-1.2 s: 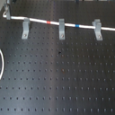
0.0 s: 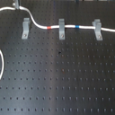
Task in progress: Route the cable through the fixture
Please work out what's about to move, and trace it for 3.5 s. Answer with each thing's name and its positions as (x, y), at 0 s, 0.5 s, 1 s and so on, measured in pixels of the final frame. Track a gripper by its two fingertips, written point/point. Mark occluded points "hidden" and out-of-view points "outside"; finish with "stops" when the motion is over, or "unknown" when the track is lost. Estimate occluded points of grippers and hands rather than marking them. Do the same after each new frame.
white cable: (46, 27) (45, 28) (45, 28) (45, 29) (44, 32) (42, 34) (41, 34) (40, 34)
robot gripper: (17, 9)/(18, 8) (17, 11)/(19, 9) (13, 8)/(15, 7) (14, 9)/(17, 8) (18, 10)/(20, 9) (21, 11)/(23, 10) (23, 12)/(25, 11) (23, 16)/(25, 15)

